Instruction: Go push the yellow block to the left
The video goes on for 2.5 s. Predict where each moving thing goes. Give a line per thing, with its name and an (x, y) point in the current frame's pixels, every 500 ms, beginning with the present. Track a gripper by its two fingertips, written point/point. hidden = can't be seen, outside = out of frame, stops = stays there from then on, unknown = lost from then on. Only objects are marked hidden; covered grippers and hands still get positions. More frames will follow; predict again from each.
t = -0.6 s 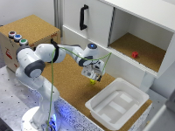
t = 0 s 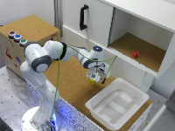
yellow block: (92, 81) (92, 81) (92, 81) (89, 80) (86, 79) (85, 78)
gripper: (101, 78)/(95, 75) (100, 79)/(99, 79) (97, 80)/(97, 79) (93, 78)/(93, 78) (91, 77)/(91, 77) (89, 75)/(89, 75)

